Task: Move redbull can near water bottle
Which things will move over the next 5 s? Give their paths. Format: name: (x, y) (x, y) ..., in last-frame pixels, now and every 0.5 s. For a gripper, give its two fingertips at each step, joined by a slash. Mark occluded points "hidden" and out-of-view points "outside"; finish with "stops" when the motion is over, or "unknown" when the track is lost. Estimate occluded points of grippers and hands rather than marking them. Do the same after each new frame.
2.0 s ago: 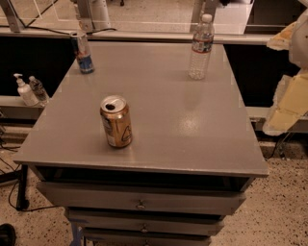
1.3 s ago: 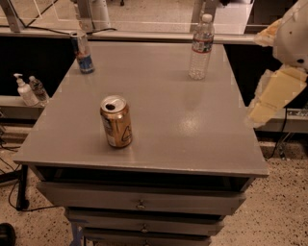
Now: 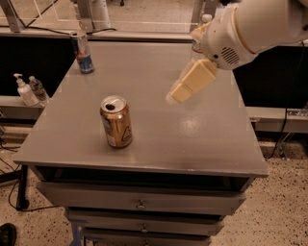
robot gripper: (169, 99)/(192, 34) (159, 104)/(187, 46) (141, 97)/(174, 48) (115, 82)/(151, 41) (89, 74)/(127, 38) (77, 71)/(117, 39) (72, 70)/(113, 39) (67, 69)/(107, 40) (69, 65)/(102, 41) (74, 59)/(96, 42) (79, 53)/(91, 43)

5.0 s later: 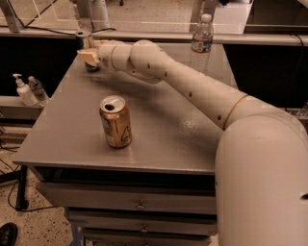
blue and silver Red Bull can: (88, 51) (93, 51) (103, 50) (131, 58) (152, 64) (170, 69) (188, 74) (195, 66) (205, 61) (212, 59) (215, 62)
robot gripper: (79, 53)/(91, 43) (84, 53)/(97, 42) (95, 54)/(109, 42) (121, 62)/(138, 50) (142, 67)/(160, 56) (159, 72)/(178, 61) (177, 76)/(197, 67) (184, 68)/(204, 60) (195, 62)/(215, 54) (202, 60)/(222, 52) (204, 63)/(224, 56)

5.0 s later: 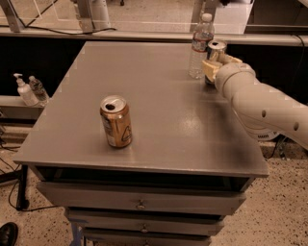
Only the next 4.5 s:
blue and silver Red Bull can: (215, 62) (217, 66) (222, 67) (227, 67) stops
robot gripper: (204, 63)/(224, 56) (206, 67)/(226, 60) (210, 69)/(230, 61) (192, 76)/(255, 67) (192, 75)/(256, 66) (209, 72)/(275, 58) (226, 70)/(294, 49) (224, 73)/(285, 47) (222, 77)/(276, 44) (221, 79)/(269, 42)

